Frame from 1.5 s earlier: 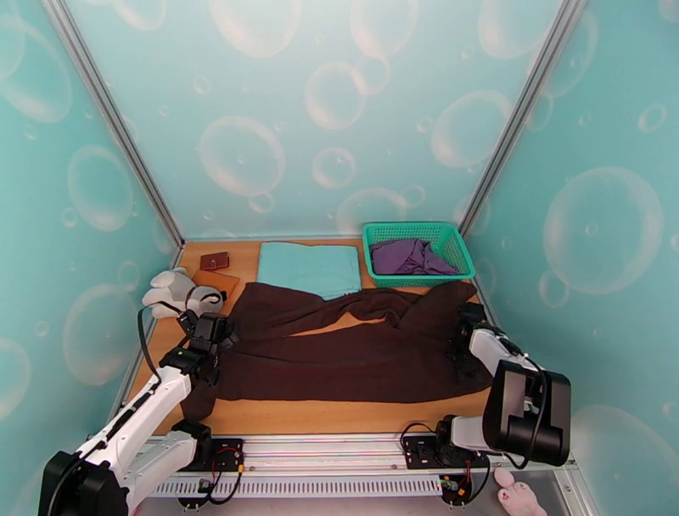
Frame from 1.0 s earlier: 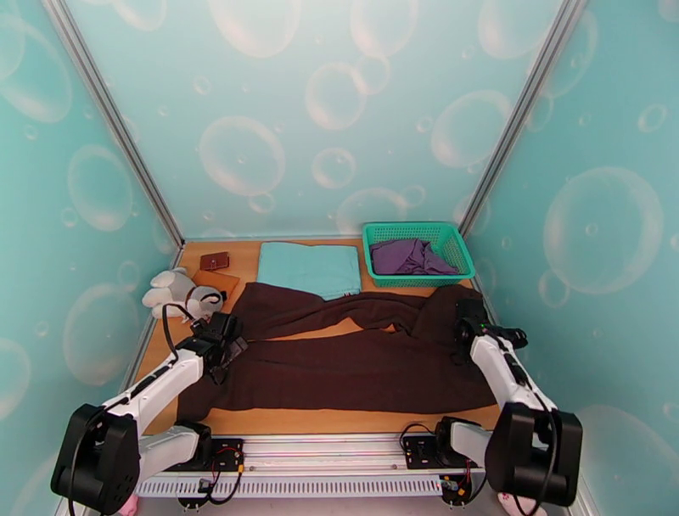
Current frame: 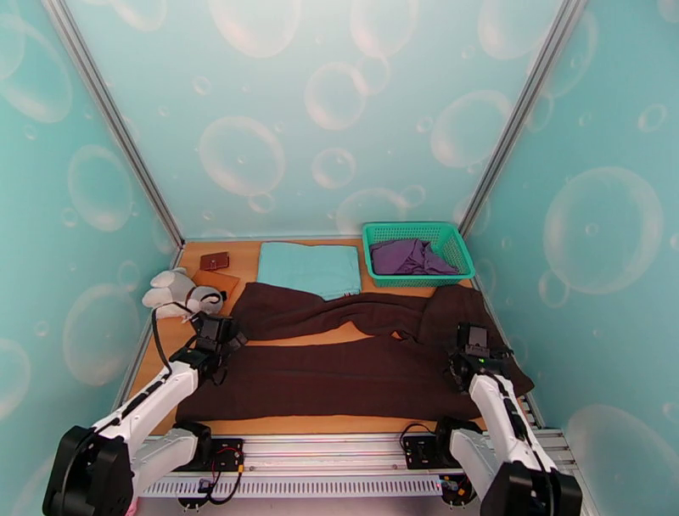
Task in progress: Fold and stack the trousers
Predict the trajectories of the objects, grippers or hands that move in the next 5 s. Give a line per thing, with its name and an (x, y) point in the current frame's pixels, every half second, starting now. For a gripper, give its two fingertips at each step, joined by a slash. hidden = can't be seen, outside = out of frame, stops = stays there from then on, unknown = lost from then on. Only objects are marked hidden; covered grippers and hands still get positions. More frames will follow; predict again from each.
left gripper: (242, 333)/(247, 341) (245, 321)/(249, 329) (247, 308)/(252, 317) (246, 298)/(251, 307) (231, 297)/(235, 305) (215, 295)/(220, 303) (206, 296)/(211, 303) (222, 304)/(227, 312) (219, 306)/(224, 314) (215, 306)/(221, 313) (211, 294)/(216, 302)
right gripper: (448, 364)/(453, 357) (436, 345)/(444, 337) (425, 325)/(434, 317) (417, 310)/(427, 301) (421, 308)/(431, 299) (425, 306)/(435, 297) (422, 304)/(431, 294) (387, 298)/(396, 287) (383, 300)/(392, 288) (381, 302)/(390, 291) (387, 305)/(396, 295)

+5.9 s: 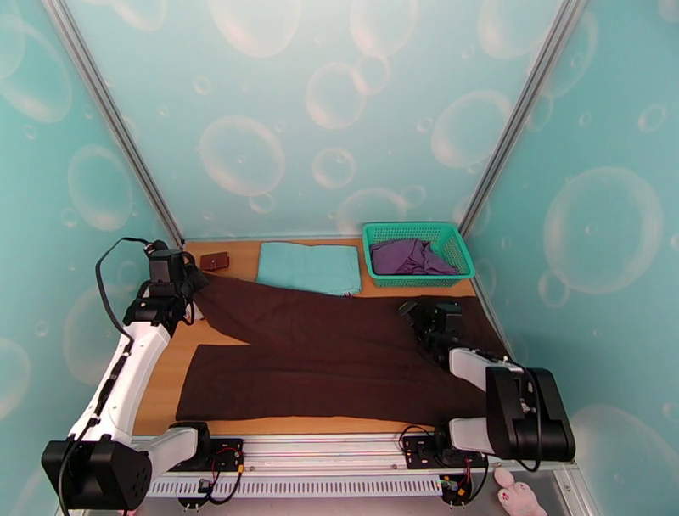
dark brown trousers: (347, 358) (346, 363) (346, 363) (346, 363) (346, 363) (347, 362) (348, 356) (348, 344) (350, 331) (348, 342) (343, 350)
left gripper: (203, 274)/(208, 281) (206, 271)/(211, 278) (217, 269)/(221, 276) (219, 273)/(223, 281) (220, 277)/(225, 285) (217, 278)/(221, 285) (202, 275)/(206, 282) (184, 270)/(189, 276) (180, 261)/(186, 269) (171, 281)/(176, 289) (169, 303)/(174, 309)
right gripper: (399, 311)/(407, 302) (415, 319)/(424, 309) (447, 307)/(455, 295) (446, 296)/(457, 285) (451, 300)/(459, 291) (460, 296)/(466, 289) (477, 289)/(482, 283) (499, 277)/(506, 273) (504, 259)/(511, 256) (502, 274)/(509, 271) (502, 286)/(509, 282)

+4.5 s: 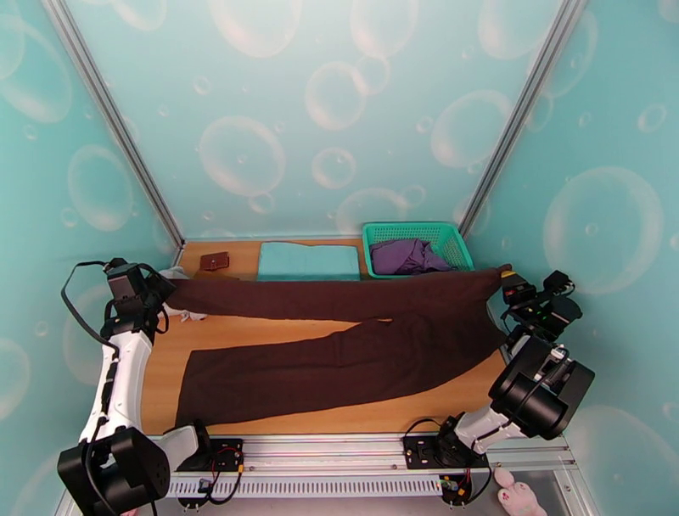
dark brown trousers: (348, 342) (343, 350) (341, 354) (340, 357) (336, 360) (335, 361) (336, 361) (333, 363) (333, 363) (335, 361) (338, 357)
left gripper: (171, 281)/(176, 289) (169, 303)/(174, 309) (169, 312)/(174, 319) (170, 325)/(175, 332) (166, 340)/(172, 346) (169, 349)/(175, 356) (171, 342)/(180, 348) (197, 319)/(209, 327) (237, 341)/(244, 350) (255, 347)/(259, 356) (239, 327)/(244, 337)
right gripper: (502, 274)/(509, 271) (502, 286)/(509, 282) (505, 290)/(513, 287) (509, 296)/(517, 293) (509, 298)/(517, 295) (510, 300)/(518, 297) (517, 306)/(529, 303) (452, 264)/(465, 256) (394, 310)/(402, 298) (353, 339)/(357, 325) (335, 342)/(336, 329)

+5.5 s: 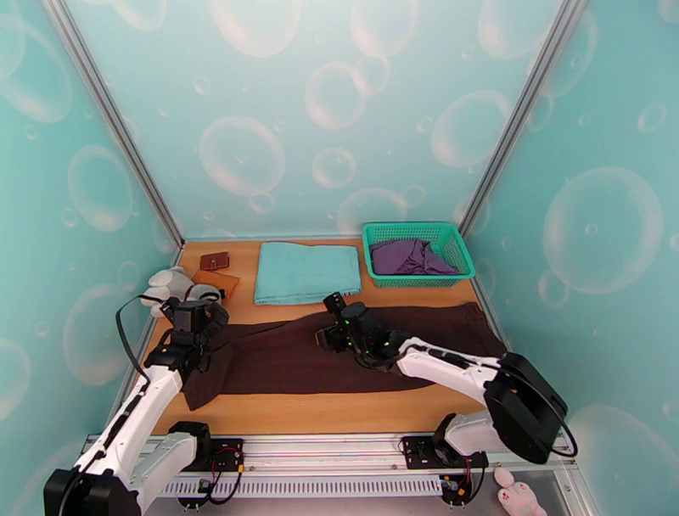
dark brown trousers: (342, 352) (342, 352) (342, 352) (342, 352) (342, 352) (342, 352) (339, 355) (338, 357) (333, 357) (316, 359) (313, 359)
left gripper: (223, 308)/(229, 317) (220, 316)/(226, 325) (219, 322)/(224, 331) (221, 322)/(226, 331) (221, 320)/(227, 329) (221, 317)/(227, 327) (226, 317)/(232, 326) (256, 327)/(261, 340) (301, 348)/(303, 366) (261, 346)/(264, 357) (250, 348)/(253, 357)
right gripper: (317, 345)/(316, 332) (316, 358)/(313, 346) (315, 369)/(310, 358) (317, 375)/(310, 362) (318, 376)/(309, 359) (319, 378)/(309, 357) (327, 393)/(317, 372) (350, 384)/(347, 367) (389, 347)/(396, 334) (412, 331)/(421, 319) (436, 349)/(443, 341)

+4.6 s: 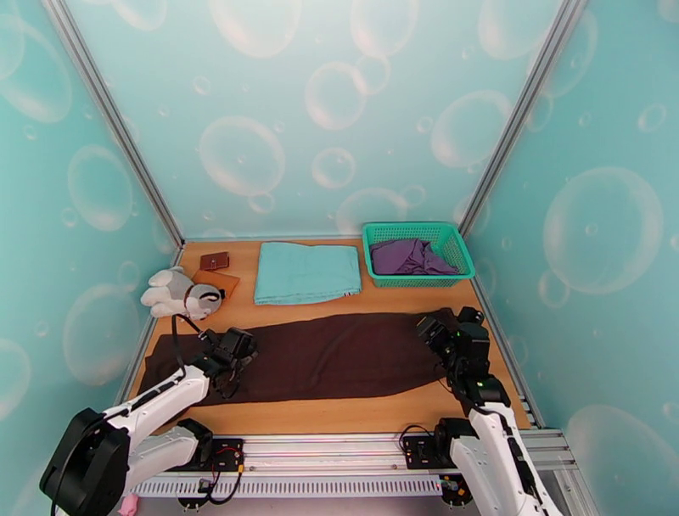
left gripper: (254, 345)/(257, 355) (249, 349)/(253, 358) (249, 349)/(253, 358) (249, 349)/(253, 358) (259, 347)/(262, 359) (275, 343)/(278, 360) (332, 375)/(325, 396) (351, 389)/(349, 399) (350, 389)/(348, 399) stops
right gripper: (417, 328)/(426, 316) (441, 355)/(447, 347) (451, 359)/(456, 350) (456, 352)/(462, 343) (455, 338)/(463, 328) (450, 319)/(463, 308) (419, 328)/(429, 316) (429, 326)/(439, 317) stops

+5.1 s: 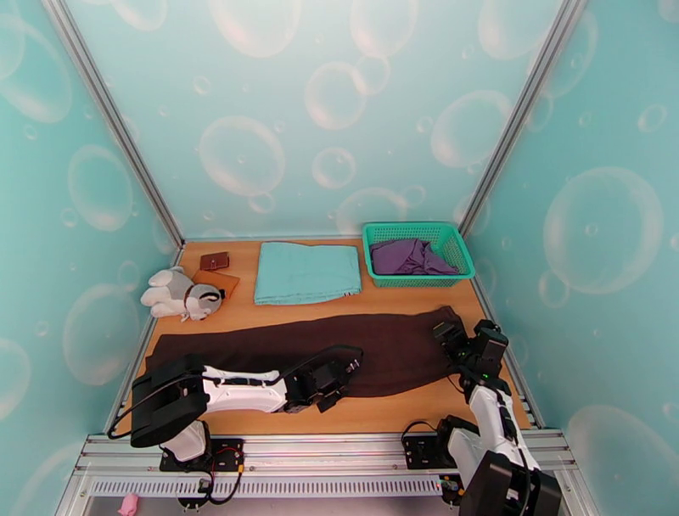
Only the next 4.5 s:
left gripper: (346, 386)/(343, 397) (345, 386)/(342, 396) (344, 385)/(341, 395) (346, 385)/(342, 395) (345, 381)/(342, 391) (344, 376)/(341, 386) (344, 372)/(341, 384) stops
right gripper: (433, 330)/(443, 321) (439, 345)/(450, 337) (436, 352)/(446, 344) (436, 352)/(446, 344) (439, 356)/(448, 347) (444, 361)/(451, 353) (448, 357)/(455, 349) (455, 355)/(462, 348) stops

